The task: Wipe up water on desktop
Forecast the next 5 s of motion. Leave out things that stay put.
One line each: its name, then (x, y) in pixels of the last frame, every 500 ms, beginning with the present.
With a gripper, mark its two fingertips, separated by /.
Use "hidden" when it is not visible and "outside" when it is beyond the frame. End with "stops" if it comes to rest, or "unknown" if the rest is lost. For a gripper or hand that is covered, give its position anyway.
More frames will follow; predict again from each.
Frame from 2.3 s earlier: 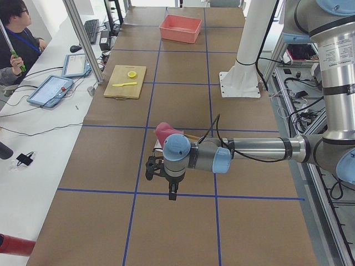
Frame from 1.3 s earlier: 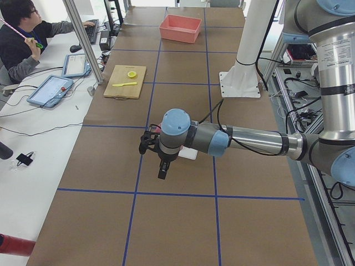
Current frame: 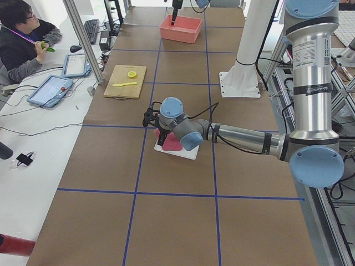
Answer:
pink cloth: (168, 137) (168, 137) (168, 137) (168, 138) (167, 138) (166, 138) (165, 138) (163, 116) (161, 92) (159, 68) (163, 68)
left gripper: (160, 146)/(161, 142) (156, 140)/(157, 138) (155, 139)/(156, 137) (154, 139)/(155, 137) (154, 138)/(155, 136) (154, 136)/(155, 135) (154, 134)/(155, 133) (154, 112)/(155, 110) (155, 87)/(155, 86) (155, 62)/(155, 61) (160, 57)/(161, 56)
right gripper: (172, 25)/(173, 24) (173, 26)/(174, 25) (173, 27)/(174, 25) (173, 27)/(173, 25) (172, 27)/(173, 26) (171, 27)/(172, 26) (170, 28)/(170, 26) (171, 36)/(171, 34) (173, 44)/(173, 42) (175, 53)/(174, 51) (178, 54)/(177, 51)

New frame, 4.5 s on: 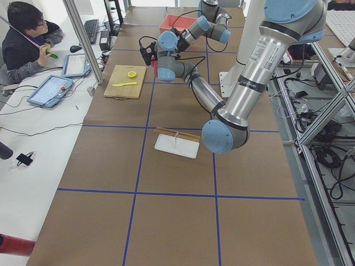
pink cloth: (159, 68) (163, 68) (163, 65) (164, 62) (167, 62) hidden hidden hidden (165, 52) (168, 54) (172, 56)
left gripper: (155, 62)/(155, 61) (160, 57)/(161, 56) (160, 56)/(161, 55) (161, 54)/(162, 53) (164, 52)/(165, 51) (162, 60)/(163, 58) (159, 68)/(160, 65) (156, 76)/(157, 74) (140, 119)/(141, 116) (137, 140)/(138, 137) (136, 158)/(137, 154)
right gripper: (175, 53)/(174, 51) (178, 54)/(177, 51) (184, 52)/(182, 49) (187, 50)/(185, 48) (185, 50)/(184, 48) (182, 50)/(181, 49) (179, 51)/(178, 49) (176, 51)/(175, 50) (169, 49)/(169, 47) (172, 51)/(172, 50) (176, 54)/(176, 53)

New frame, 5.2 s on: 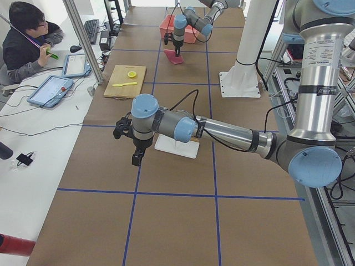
pink cloth: (174, 57) (174, 75) (180, 68) (181, 63) (180, 61) (177, 69) (176, 46) (181, 31) (186, 23) (186, 32) (186, 32)
left gripper: (135, 166)/(136, 162) (137, 168)/(138, 164) (139, 170)/(140, 166) (141, 172)/(142, 169) (143, 176)/(144, 173) (147, 182)/(148, 179) (149, 184)/(149, 181) (148, 184)/(149, 180) (147, 183)/(148, 179) (152, 187)/(152, 184) (161, 195)/(161, 192)
right gripper: (177, 56)/(177, 55) (177, 72)/(177, 71) (184, 64)/(184, 63) (186, 59)/(186, 58) (184, 57)/(184, 56) (180, 65)/(180, 64) (180, 42)/(180, 40) (183, 24)/(183, 23) (187, 10)/(187, 8) outside outside

